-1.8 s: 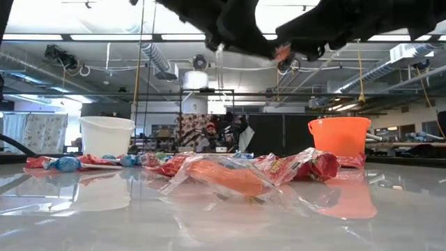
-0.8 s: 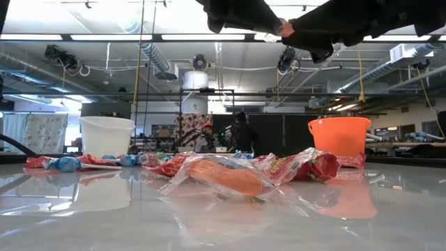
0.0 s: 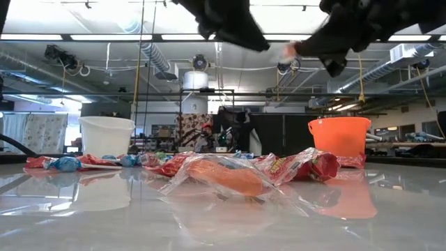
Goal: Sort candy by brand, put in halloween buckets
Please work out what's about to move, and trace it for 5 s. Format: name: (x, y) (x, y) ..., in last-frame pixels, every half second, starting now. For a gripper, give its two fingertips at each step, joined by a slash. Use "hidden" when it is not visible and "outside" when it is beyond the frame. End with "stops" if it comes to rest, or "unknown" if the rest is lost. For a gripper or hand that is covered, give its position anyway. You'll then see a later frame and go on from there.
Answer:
orange candy in clear wrapper: (292, 52) (323, 79) (330, 77) (330, 99) hidden hidden hidden hidden hidden hidden hidden
robot's left gripper: (259, 51)/(265, 49) (224, 110)/(228, 112) (217, 132)/(220, 135) (241, 110)/(246, 107) (249, 99)/(255, 93) (243, 102)/(250, 98) (225, 74)/(231, 68) (250, 79)/(260, 69) (270, 80)/(280, 69) (262, 114)/(265, 106) (267, 156)/(268, 158)
robot's right gripper: (296, 51)/(296, 51) (326, 81)/(326, 81) (335, 70)/(335, 70) (330, 106)/(331, 106) (326, 111)/(332, 112) (298, 67)/(302, 71) (294, 69)/(292, 76) (287, 92)/(282, 97) (271, 76)/(268, 83) (326, 84)/(317, 95) (328, 93)/(318, 101)

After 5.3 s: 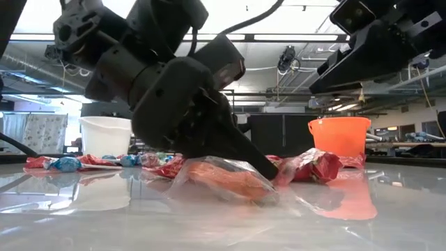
red candy in clear wrapper: (286, 171) (273, 107) (260, 54) (247, 16) (258, 16) (283, 41) (309, 65) hidden hidden hidden hidden
orange candy in clear wrapper: (225, 180) (224, 178) (224, 177) (224, 177) (224, 177) (224, 177) (224, 177) (224, 177) (224, 177) (224, 177) (230, 166)
robot's left gripper: (267, 179)/(268, 181) (272, 126)/(273, 126) (248, 17)/(248, 16) outside outside outside (212, 33)/(214, 26) (216, 78)/(217, 71) (208, 93)/(209, 87) (220, 127)/(208, 112) (212, 168)/(187, 158)
robot's right gripper: (323, 84)/(312, 91) (309, 48)/(298, 57) outside outside outside outside (301, 54)/(301, 54) (327, 101)/(327, 101) (327, 128)/(330, 127) (317, 85)/(323, 89) (321, 78)/(324, 85)

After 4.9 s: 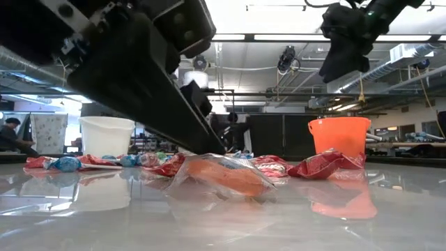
orange candy in clear wrapper: (224, 177) (248, 137) (264, 95) (262, 62) (265, 49) (268, 46) (274, 47) (274, 50) (270, 74) (278, 86) (300, 96)
robot's left gripper: (218, 153)/(198, 137) (216, 191)/(212, 191) (247, 83)/(247, 83) (248, 67)/(248, 66) (251, 55)/(251, 55) (252, 51)/(253, 51) (258, 54)/(258, 53) (258, 53)/(258, 53) (229, 65)/(233, 56) (177, 56)/(180, 51) (180, 70)/(180, 60)
robot's right gripper: (320, 75)/(324, 82) (311, 60)/(311, 69) (314, 41)/(302, 59) (287, 24)/(273, 56) (275, 36)/(270, 66) (282, 26)/(272, 63) (275, 24)/(267, 52) (265, 43)/(264, 48) (262, 74)/(261, 76) (264, 93)/(264, 95) (300, 96)/(301, 97)

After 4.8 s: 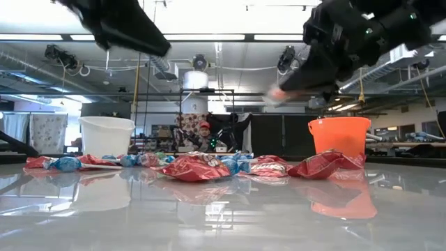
orange candy in clear wrapper: (284, 94) (331, 98) hidden hidden hidden hidden hidden hidden hidden hidden hidden
red candy packet: (349, 161) (349, 161) (349, 161) (349, 161) (349, 161) (349, 161) (351, 161) (306, 126) (274, 82) (266, 61) (234, 60)
robot's left gripper: (168, 57)/(171, 51) (180, 73)/(181, 63) (168, 96)/(171, 90) (157, 126)/(164, 124) (201, 121)/(210, 114) (210, 101)/(216, 93) (192, 80)/(200, 72) (208, 75)/(216, 64) (232, 57)/(240, 43) (253, 57)/(262, 41) (255, 52)/(257, 49)
robot's right gripper: (281, 89)/(281, 90) (330, 94)/(331, 94) (336, 119)/(339, 118) (305, 97)/(317, 99) (286, 88)/(293, 94) (311, 135)/(311, 139) (344, 158)/(351, 153) (320, 151)/(321, 151) (265, 81)/(266, 82) (260, 57)/(261, 57) (262, 55)/(262, 56)

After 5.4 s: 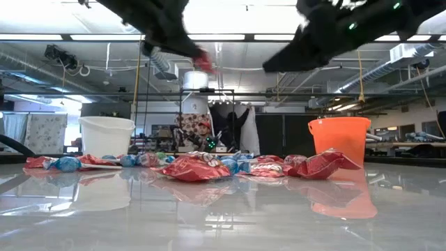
red candy packet: (203, 61) (127, 91) (112, 114) hidden hidden hidden hidden hidden hidden hidden hidden
red candy packet: (268, 161) (268, 161) (268, 161) (268, 161) (268, 161) (268, 159) (259, 139) (244, 111) (242, 103) (213, 96) (123, 98)
robot's left gripper: (198, 56)/(199, 55) (125, 85)/(126, 84) (111, 105)/(117, 105) (128, 99)/(135, 98) (187, 72)/(190, 65) (184, 81)/(188, 76) (208, 91)/(213, 86) (225, 101)/(232, 90) (227, 98)/(230, 93) (202, 87)/(202, 87) (117, 88)/(117, 88)
robot's right gripper: (264, 68)/(265, 71) (252, 98)/(254, 103) (251, 99)/(254, 104) (251, 102)/(256, 104) (260, 130)/(267, 133) (268, 164)/(275, 163) (255, 143)/(256, 144) (242, 110)/(243, 112) (241, 106)/(242, 108) (247, 119)/(250, 122) (241, 114)/(247, 117)

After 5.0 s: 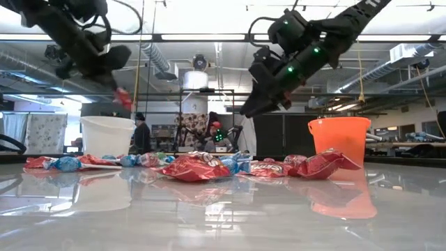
red candy packet: (123, 98) (106, 116) hidden hidden hidden hidden hidden hidden hidden hidden hidden
red candy packet: hidden hidden hidden hidden (207, 122) (197, 102) (185, 101) (165, 98) (125, 109) hidden hidden
robot's left gripper: (117, 88)/(117, 88) (98, 112)/(103, 112) (112, 100)/(122, 98) (148, 84)/(154, 78) (169, 92)/(174, 84) (195, 92)/(198, 83) (198, 95)/(198, 95) (166, 96)/(167, 96) (127, 104)/(128, 105) (114, 103)/(122, 106) (151, 88)/(159, 88)
robot's right gripper: (241, 114)/(247, 117) (244, 115)/(250, 118) (230, 147)/(236, 148) (231, 165)/(234, 164) (208, 117)/(208, 117) (205, 103)/(206, 103) (203, 99)/(203, 99) (188, 101)/(192, 101) (193, 123)/(199, 123) (194, 130)/(201, 132) (194, 148)/(206, 149)

